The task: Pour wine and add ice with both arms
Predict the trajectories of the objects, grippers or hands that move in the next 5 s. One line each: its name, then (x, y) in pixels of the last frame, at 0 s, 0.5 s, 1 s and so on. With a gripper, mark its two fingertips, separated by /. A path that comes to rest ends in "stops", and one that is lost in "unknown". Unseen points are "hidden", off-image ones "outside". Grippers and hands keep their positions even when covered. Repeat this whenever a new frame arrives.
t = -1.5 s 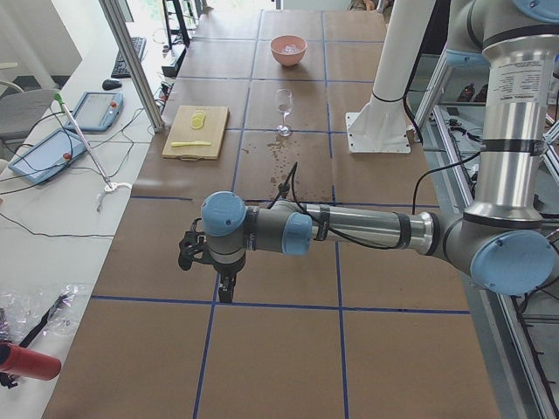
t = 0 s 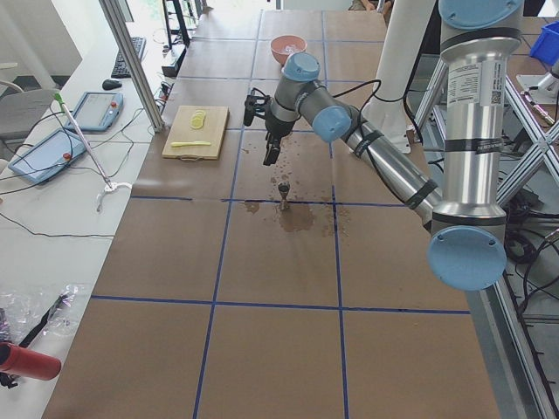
robot's left gripper: (265, 166)/(267, 143) (294, 174)/(293, 151) (312, 188)/(308, 167) (306, 199)/(302, 180) (297, 200)/(294, 181) (296, 199)/(292, 180) (295, 202)/(291, 183) (290, 203)/(287, 184) (286, 204)/(283, 185) (284, 207)/(282, 189) (283, 209)/(281, 191)

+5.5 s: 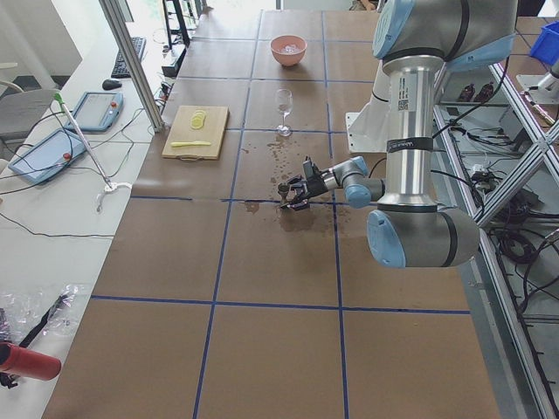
steel jigger: (284, 196) (282, 192) (281, 189) (277, 176) (273, 156) (272, 138) (273, 123) (274, 108) (277, 100) (281, 96) (281, 93)
robot's left gripper: (281, 208)/(279, 193) (279, 205)/(278, 196) (277, 199)/(277, 195) (273, 184)/(272, 180) (267, 164)/(267, 160) (265, 143)/(266, 140) (266, 117)/(267, 114) (268, 106)/(269, 104) (272, 105)/(273, 104) (274, 99)/(276, 99) (274, 96)/(276, 97)
robot's right gripper: (263, 1)/outside (263, 1)/outside (264, 1)/outside (264, 1)/outside (264, 0)/outside (266, 3)/outside (270, 9)/(272, 6) (272, 14)/(274, 10) (273, 22)/(275, 17) stops

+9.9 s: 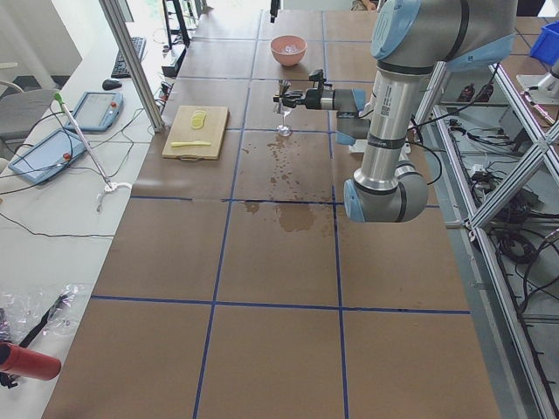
steel jigger: (281, 97) (276, 111) (274, 127) (274, 145) (274, 161) (271, 172) (269, 181) stops
robot's left gripper: (274, 100)/(275, 98) (272, 108)/(273, 106) (265, 131)/(267, 129) (266, 151)/(268, 148) (266, 167)/(268, 163) (263, 181)/(265, 177) stops
robot's right gripper: (272, 25)/(275, 19) (272, 25)/(275, 19) (272, 24)/(274, 19) (272, 25)/(274, 20) (272, 26)/(274, 20) (272, 27)/(275, 21) (278, 35)/(280, 28) (285, 44)/(286, 36) (286, 51)/(287, 43) (287, 53)/(289, 46) (288, 53)/(289, 49)

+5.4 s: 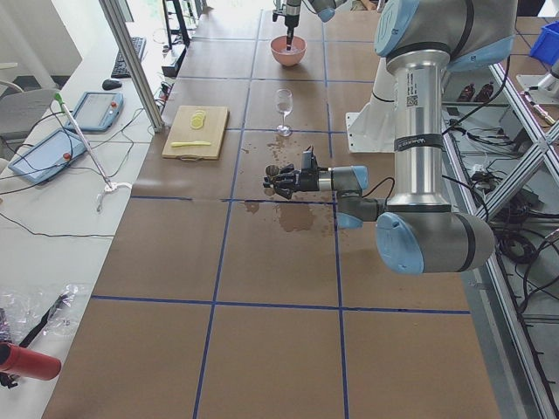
steel jigger: (271, 180) (272, 185) (273, 190) (276, 192) (279, 194) (280, 196) stops
clear ice cube: (289, 49) (288, 43) (287, 38) (287, 35) (286, 33) (286, 31) (286, 31) (286, 31) (285, 31) (283, 32) (277, 34)
robot's left gripper: (264, 185)/(264, 180) (265, 188)/(266, 184) (267, 195)/(267, 191) (270, 197)/(270, 192) (272, 198)/(273, 194) (274, 199)/(275, 194) (274, 201)/(275, 193) (275, 204)/(278, 191) (278, 209)/(282, 191) (280, 213)/(285, 195) (283, 212)/(289, 194)
robot's right gripper: (289, 52)/(289, 50) (288, 46)/(289, 44) (287, 40)/(287, 38) (286, 35)/(286, 34) (286, 34)/(286, 33) (285, 34)/(286, 32) (286, 33)/(286, 32) (286, 33)/(286, 32) (285, 33)/(286, 32) (283, 34)/(284, 33) (276, 37)/(276, 36)

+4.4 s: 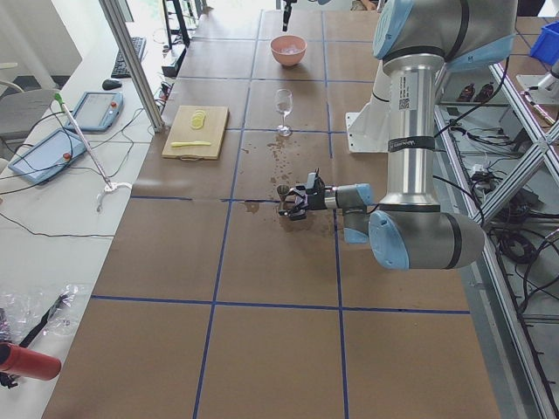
clear ice cube: (285, 31) (278, 34) (273, 36) (273, 36) (274, 38) (276, 44) (277, 51) (280, 59) (281, 67) (281, 74) (281, 80)
robot's left gripper: (279, 212)/(284, 194) (282, 212)/(288, 195) (289, 214)/(296, 196) (306, 223)/(313, 203) (326, 215)/(332, 194) (344, 198)/(349, 176) (348, 190)/(351, 168) (351, 187)/(353, 164) (350, 184)/(352, 160) (332, 180)/(337, 156) (319, 184)/(326, 161)
robot's right gripper: (284, 33)/(284, 32) (277, 36)/(278, 35) (272, 38)/(273, 37) (273, 38)/(273, 37) (274, 39)/(275, 39) (276, 45)/(277, 45) (277, 53)/(277, 52) (279, 62)/(279, 61) (279, 70)/(280, 69) (281, 77)/(281, 75) (281, 85)/(282, 83)

